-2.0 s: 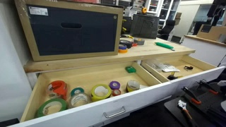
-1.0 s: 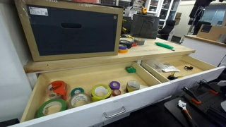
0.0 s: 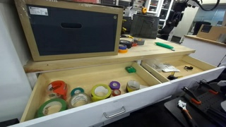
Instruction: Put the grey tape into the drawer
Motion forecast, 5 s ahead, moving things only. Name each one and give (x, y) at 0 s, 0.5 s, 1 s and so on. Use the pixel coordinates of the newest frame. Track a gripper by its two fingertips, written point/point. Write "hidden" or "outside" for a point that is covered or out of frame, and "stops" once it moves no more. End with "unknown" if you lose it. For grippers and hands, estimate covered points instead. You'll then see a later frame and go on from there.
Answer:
gripper: (175, 27)/(169, 27) (170, 26)/(164, 26) (166, 25)/(159, 25) (160, 28)/(153, 28) (155, 31)/(148, 30) (154, 31)/(147, 31) (150, 34)/(143, 34) (151, 34)/(143, 34) (154, 37)/(146, 37) (152, 37)/(144, 37) (149, 38)/(141, 38)

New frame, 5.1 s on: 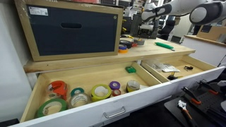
grey duct tape roll: (139, 42) (139, 42) (139, 42) (138, 41) (138, 36) (141, 30) (143, 30) (145, 30) (149, 31) (155, 31) (161, 32)
gripper: (148, 39)/(140, 38) (146, 40)/(138, 38) (147, 41)/(141, 41) (143, 41)/(140, 41) (144, 36)/(141, 36) (148, 29)/(144, 29) (150, 28)/(147, 28) (152, 28)/(148, 28) (157, 30)/(154, 30) (165, 31)/(161, 32) (169, 30)/(165, 31)

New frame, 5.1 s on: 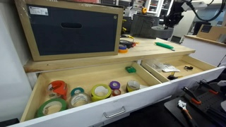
grey duct tape roll: (162, 32) (162, 30) (162, 29) (162, 28) (162, 28) (162, 28) (155, 36) (144, 48) (132, 57) (120, 66) (111, 72)
gripper: (169, 30)/(165, 30) (166, 29)/(163, 30) (166, 28)/(162, 27) (166, 27)/(162, 27) (165, 28)/(162, 27) (165, 28)/(162, 27) (163, 33)/(160, 33) (151, 46)/(147, 46) (136, 56)/(133, 56) (126, 63)/(123, 64) (115, 69)/(112, 71)

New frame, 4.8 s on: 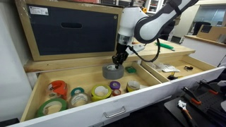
grey duct tape roll: (113, 71) (107, 73) (102, 76) (99, 80) (95, 82) (89, 80) (89, 76) (94, 72) (98, 75) (102, 76) (103, 75)
yellow tape roll: (101, 93) (101, 93) (100, 92) (99, 94) (97, 94) (96, 94) stops
gripper: (120, 66)/(117, 68) (111, 70)/(108, 72) (110, 70)/(107, 72) (108, 74)/(105, 75) (104, 79)/(100, 80) (99, 80)/(94, 80) (99, 74)/(95, 73) (104, 70)/(100, 70) (107, 71)/(103, 72) (111, 73)/(107, 74) (113, 70)/(109, 71)

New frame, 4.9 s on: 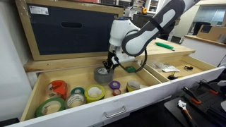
grey duct tape roll: (103, 74) (103, 77) (103, 78) (103, 78) (103, 78) (103, 78) (103, 78) (95, 79) (88, 80) (78, 81) (73, 81)
purple tape roll: (115, 85) (115, 85) (114, 85) (114, 85) (114, 85) (114, 85) (113, 85) (107, 85) (102, 85) (96, 84) (95, 83)
teal tape roll: (77, 93) (77, 93) (77, 93) (77, 93) (77, 93) (77, 93) (77, 93) (77, 93) (76, 93) (68, 94) (63, 94)
orange tape dispenser: (57, 90) (57, 90) (57, 90) (57, 90) (57, 90) (57, 90) (57, 90) (57, 90) (57, 90) (53, 88) (52, 86)
gripper: (112, 71)/(108, 72) (112, 70)/(108, 72) (109, 68)/(99, 72) (115, 68)/(104, 71) (134, 73)/(123, 77) (134, 71)/(129, 73) (125, 73)/(125, 73) (116, 74)/(115, 74) (101, 75)/(101, 75) (89, 81)/(88, 81) (85, 84)/(84, 84)

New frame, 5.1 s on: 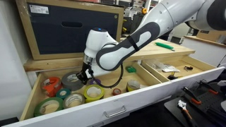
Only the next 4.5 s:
gripper: (85, 83)/(84, 83) (91, 80)/(90, 80) (108, 80)/(108, 80) (127, 72)/(127, 72) (141, 62)/(141, 62) (149, 54)/(149, 54) (161, 46)/(161, 46) (170, 38)/(170, 38) (170, 29)/(170, 29) (169, 22)/(169, 22)

